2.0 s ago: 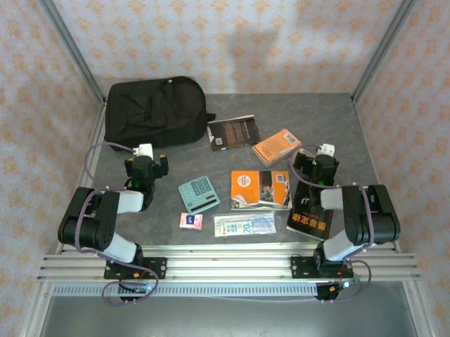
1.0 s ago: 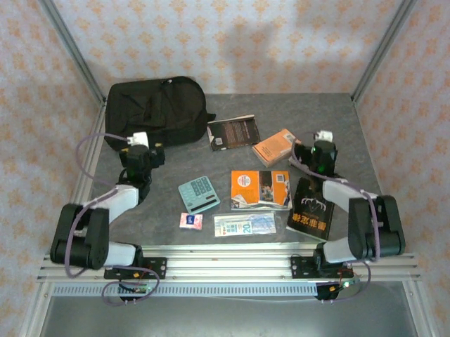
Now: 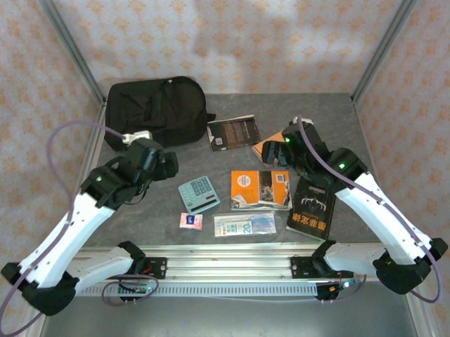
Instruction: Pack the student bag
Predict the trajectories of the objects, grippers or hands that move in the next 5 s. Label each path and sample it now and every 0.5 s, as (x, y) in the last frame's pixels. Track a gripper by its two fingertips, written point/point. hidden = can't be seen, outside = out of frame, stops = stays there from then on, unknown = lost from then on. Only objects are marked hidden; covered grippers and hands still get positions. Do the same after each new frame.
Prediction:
black backpack: (156, 112) (156, 112) (156, 112) (156, 112) (156, 112) (156, 112) (157, 112) (160, 108) (179, 111) (193, 147) (197, 162)
robot's left gripper: (139, 163)/(170, 158) (162, 191)/(187, 184) (167, 194)/(191, 186) (164, 192)/(189, 183) (151, 182)/(175, 171) (154, 134)/(176, 123) (195, 123)/(212, 124) (204, 116)/(204, 116) (192, 94)/(192, 94) (212, 165)/(212, 165) (208, 179)/(221, 188)
robot's right gripper: (270, 149)/(300, 152) (237, 174)/(255, 182) (216, 191)/(229, 202) (210, 193)/(216, 201) (215, 185)/(221, 192) (223, 167)/(239, 177) (241, 167)/(257, 176) (252, 166)/(265, 172) (271, 148)/(287, 155) (274, 154)/(290, 163) (258, 147)/(275, 154)

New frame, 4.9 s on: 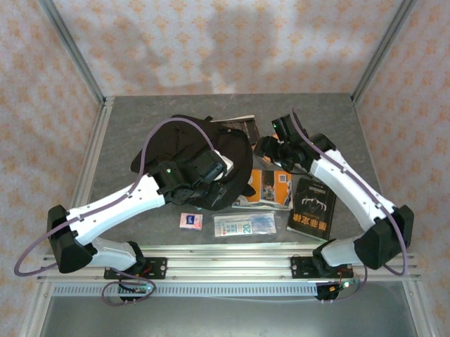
black backpack: (195, 161) (200, 165) (201, 165) (202, 163) (205, 159) (208, 155) (211, 152) (210, 157) (211, 156) (212, 160) (211, 161)
robot's left gripper: (213, 184)/(220, 189) (174, 149)/(191, 147) (179, 158)/(193, 154) (176, 166)/(190, 163) (174, 170)/(187, 167) (166, 168)/(178, 164) (172, 149)/(186, 143) (205, 123)/(216, 109) (213, 121)/(223, 102) (219, 127)/(226, 114) (208, 126)/(217, 116)
robot's right gripper: (260, 151)/(277, 159) (240, 124)/(254, 126) (217, 131)/(229, 129) (217, 140)/(229, 134) (223, 131)/(223, 131) (231, 105)/(231, 105) (242, 116)/(242, 116) (241, 110)/(241, 110) (237, 111)/(237, 111) (234, 112)/(234, 112) (243, 112)/(258, 114)

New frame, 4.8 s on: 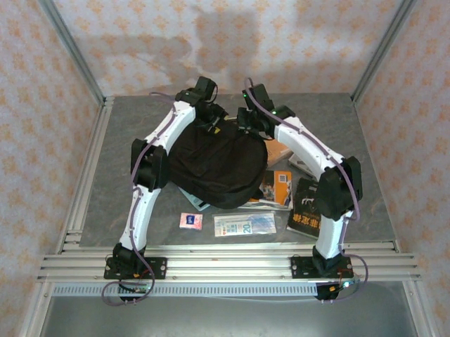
black backpack: (212, 162) (210, 160) (224, 133) (243, 98) (262, 125) (281, 152) (281, 145) (262, 147) (255, 160) stops
robot's left gripper: (218, 128)/(224, 119) (188, 129)/(200, 119) (175, 146)/(186, 136) (167, 138)/(179, 127) (168, 141)/(181, 131) (173, 163)/(189, 151) (174, 157)/(188, 144) (169, 149)/(184, 136) (180, 153)/(196, 142) (234, 169)/(252, 169) (238, 182)/(254, 175)
robot's right gripper: (243, 118)/(245, 118) (227, 123)/(242, 123) (224, 123)/(224, 123) (255, 69)/(255, 69) (291, 104)/(292, 115) (303, 146)/(306, 153) (303, 135)/(303, 137) (275, 127)/(278, 139) (272, 173)/(289, 185) (299, 180)/(308, 188) (311, 183)/(315, 189)

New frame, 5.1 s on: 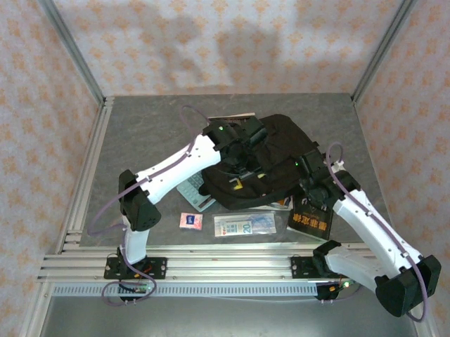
black backpack: (257, 162) (257, 162) (257, 162) (257, 162) (258, 162) (260, 161) (263, 159) (264, 157) (262, 149) (259, 144) (259, 147)
robot's left gripper: (241, 185)/(257, 177) (248, 191)/(262, 183) (247, 191)/(258, 186) (253, 189)/(253, 189) (253, 186)/(253, 186) (250, 182)/(250, 182) (241, 180)/(241, 180) (210, 175)/(210, 175) (205, 166)/(205, 166) (194, 159)/(213, 151) (204, 161)/(218, 153)
robot's right gripper: (311, 182)/(315, 187) (312, 180)/(316, 186) (312, 185)/(315, 190) (309, 186)/(312, 191) (288, 180)/(297, 195) (282, 186)/(282, 186) (284, 182)/(284, 182) (289, 178)/(289, 178) (282, 152)/(282, 152) (281, 158)/(281, 158) (281, 160)/(281, 160)

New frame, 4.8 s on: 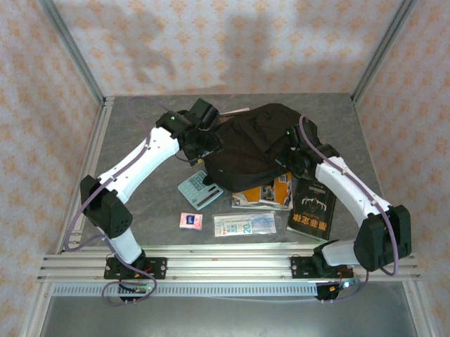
black backpack: (259, 147) (259, 147) (259, 147) (259, 147) (259, 144) (252, 144) (241, 147) (239, 148) (239, 148) (241, 148) (243, 146)
dark brown book: (229, 127) (229, 127) (229, 127) (229, 127) (228, 126) (214, 128) (193, 133) (188, 133) stops
robot's left gripper: (201, 158)/(217, 149) (205, 164)/(218, 156) (211, 164)/(221, 158) (216, 163)/(216, 163) (209, 161)/(209, 161) (222, 151)/(222, 151) (232, 163)/(232, 163) (235, 164)/(235, 164) (229, 169)/(229, 169) (211, 174)/(211, 174) (196, 165)/(196, 165)
robot's right gripper: (281, 160)/(281, 160) (281, 161)/(281, 162) (281, 163)/(281, 163) (282, 163)/(282, 163) (287, 160)/(287, 160) (270, 136)/(270, 136) (274, 141)/(286, 150) (262, 154)/(273, 170) (257, 169)/(257, 169) (258, 169)/(258, 169) (268, 168)/(268, 168)

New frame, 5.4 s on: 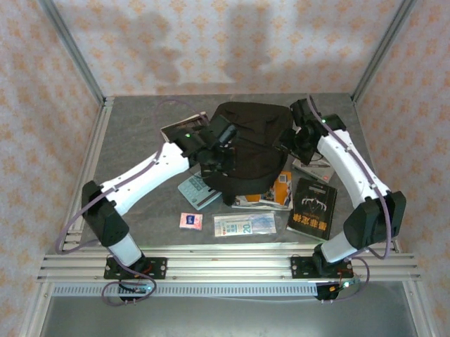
black backpack: (247, 148) (257, 150) (259, 152) (259, 152) (260, 151) (263, 150) (267, 149) stops
robot's left gripper: (229, 165)/(229, 165) (255, 168)/(255, 168) (258, 172)/(258, 172) (252, 172)/(252, 172) (228, 169)/(228, 169) (221, 158)/(221, 158) (248, 159)/(248, 159) (263, 162)/(263, 162) (267, 166)/(267, 166) (241, 162)/(241, 162) (224, 147)/(224, 147)
robot's right gripper: (280, 147)/(297, 158) (294, 169)/(305, 186) (278, 163)/(284, 184) (284, 182)/(284, 182) (284, 182)/(284, 182) (288, 170)/(288, 170) (299, 152)/(311, 165) (293, 169)/(298, 190) (287, 175)/(288, 180) (288, 181)/(288, 181) (287, 181)/(287, 181)

